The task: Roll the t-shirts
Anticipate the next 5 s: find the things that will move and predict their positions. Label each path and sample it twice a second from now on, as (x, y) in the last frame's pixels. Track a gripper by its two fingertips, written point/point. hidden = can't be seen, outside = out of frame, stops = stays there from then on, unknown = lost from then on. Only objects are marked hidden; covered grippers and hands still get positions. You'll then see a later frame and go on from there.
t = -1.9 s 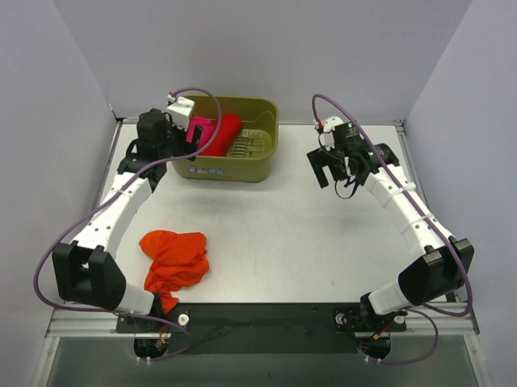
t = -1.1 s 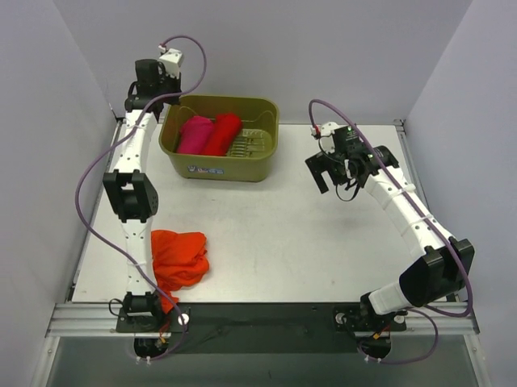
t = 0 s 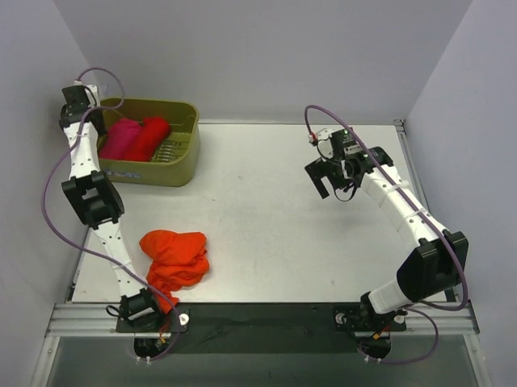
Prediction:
orange t-shirt: (174, 262) (174, 262) (174, 262) (175, 262) (184, 258) (227, 216) (259, 153) (277, 146) (263, 187) (255, 210) (255, 210)
robot's left gripper: (98, 133)/(98, 133) (116, 84)/(146, 93) (152, 249)/(163, 271) (170, 250)/(174, 263) (189, 229)/(189, 229) (230, 166)/(230, 166) (255, 65)/(255, 65) (258, 77)/(258, 77) (233, 136)/(244, 140) (167, 119)/(190, 125) (124, 169)/(150, 171)
robot's right gripper: (322, 192)/(347, 177) (323, 191)/(348, 177) (322, 194)/(346, 180) (319, 199)/(343, 183) (324, 206)/(348, 190) (338, 202)/(364, 190) (348, 200)/(377, 190) (346, 177)/(375, 167) (324, 207)/(345, 191) (272, 247)/(273, 226) (253, 265)/(247, 247)

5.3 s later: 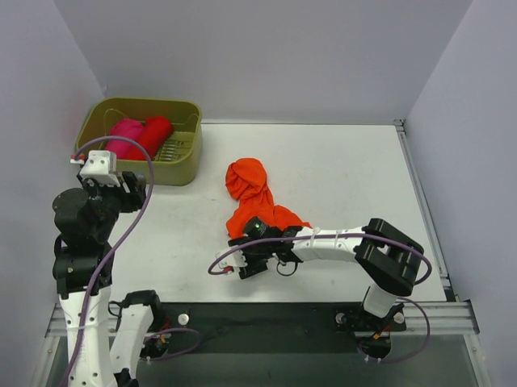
orange t-shirt: (255, 210) (255, 210) (262, 202) (285, 206) (306, 209) (314, 206) (308, 197) (303, 188) (302, 210) (301, 221) (301, 221)
robot's left gripper: (120, 177)/(145, 178) (121, 178)/(146, 179) (150, 161)/(171, 164) (208, 155)/(226, 165) (229, 182)/(245, 192) (251, 188)/(251, 188) (220, 134)/(220, 134) (207, 157)/(207, 157) (228, 195)/(229, 198) (225, 180)/(231, 190) (225, 201)/(230, 211)
robot's right gripper: (246, 267)/(241, 252) (249, 255)/(249, 255) (306, 179)/(306, 179) (377, 172)/(377, 172) (367, 174)/(367, 174) (364, 174)/(364, 174) (393, 135)/(393, 135) (423, 128)/(423, 128) (372, 171)/(372, 171) (364, 162)/(364, 162) (355, 168)/(355, 168)

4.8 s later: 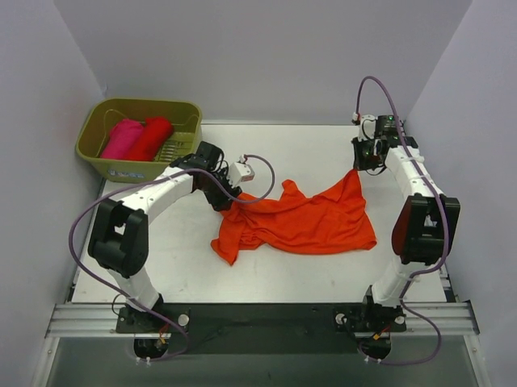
orange t-shirt: (301, 221) (301, 221) (301, 221) (299, 206) (292, 161) (300, 140) (296, 161) (300, 191) (296, 206) (292, 208) (288, 209)
robot's left gripper: (224, 198)/(230, 209) (223, 208)/(228, 217) (225, 213)/(225, 213) (216, 175)/(216, 175) (195, 112)/(195, 112) (170, 87)/(170, 87) (150, 88)/(150, 88) (86, 94)/(86, 94) (155, 59)/(155, 59) (221, 151)/(221, 151) (227, 126)/(227, 126)
robot's right gripper: (355, 167)/(355, 167) (355, 170)/(355, 170) (355, 170)/(355, 170) (365, 155)/(365, 155) (407, 97)/(407, 97) (450, 89)/(450, 89) (485, 85)/(485, 85) outside (491, 92)/(491, 92) (379, 155)/(379, 155) (371, 140)/(371, 140)

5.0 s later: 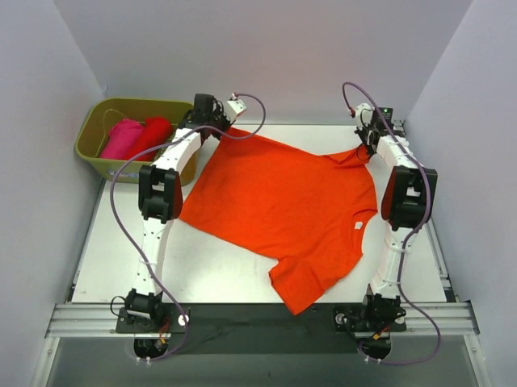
robot's left gripper: (227, 126)/(227, 126) (229, 126)/(229, 126) (226, 120)/(226, 120) (223, 126)/(223, 126) (220, 134)/(220, 134) (218, 147)/(218, 147) (213, 157)/(213, 158) (225, 132)/(223, 146) (241, 146)/(243, 150) (234, 156)/(236, 159) (230, 158)/(232, 160)
robot's right gripper: (371, 144)/(371, 144) (366, 142)/(366, 142) (369, 151)/(369, 151) (358, 173)/(358, 173) (359, 186)/(359, 186) (360, 203)/(360, 203) (351, 212)/(351, 212) (355, 186)/(367, 186) (361, 193)/(368, 193) (368, 190)/(368, 190) (369, 180)/(377, 179)

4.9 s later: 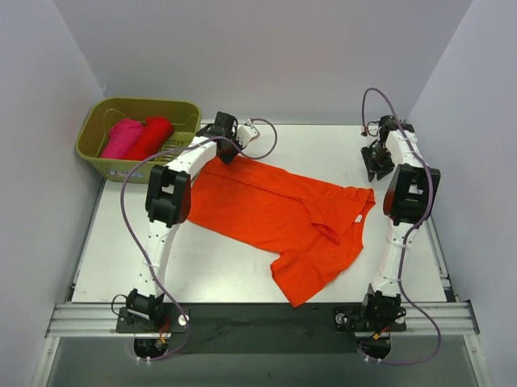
orange t-shirt: (284, 218) (284, 218) (288, 216) (292, 214) stops
robot's left gripper: (230, 158)/(232, 160) (231, 160)/(233, 162) (225, 165)/(227, 167) (218, 163)/(222, 168) (251, 142)/(259, 152) (299, 181)/(304, 190) (329, 205)/(337, 205) (322, 209)/(330, 205) (322, 209)/(328, 205) (322, 210)/(328, 205) (326, 206)/(333, 201)
robot's right gripper: (370, 180)/(376, 179) (365, 192)/(375, 192) (370, 190)/(371, 190) (371, 175)/(377, 174) (374, 162)/(385, 160) (357, 188)/(359, 187) (356, 182)/(360, 181) (354, 185)/(358, 185) stops

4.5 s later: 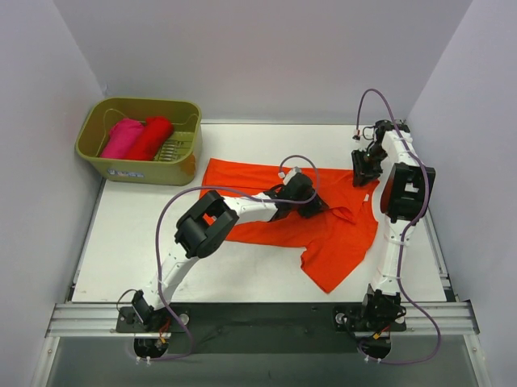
robot's left gripper: (322, 210)/(328, 205) (325, 206)/(333, 201) (322, 207)/(330, 201) (322, 202)/(324, 200) (309, 197)/(312, 194) (291, 194)/(297, 193) (252, 191)/(257, 194) (246, 205)/(251, 208) stops
robot's right gripper: (354, 186)/(358, 186) (353, 186)/(358, 186) (353, 186)/(357, 186) (353, 186)/(357, 186) (352, 186)/(356, 185) (348, 188)/(357, 186) (340, 228)/(343, 220) (341, 222)/(342, 215) (342, 222)/(342, 216) (342, 226)/(342, 219) (343, 224)/(343, 224)

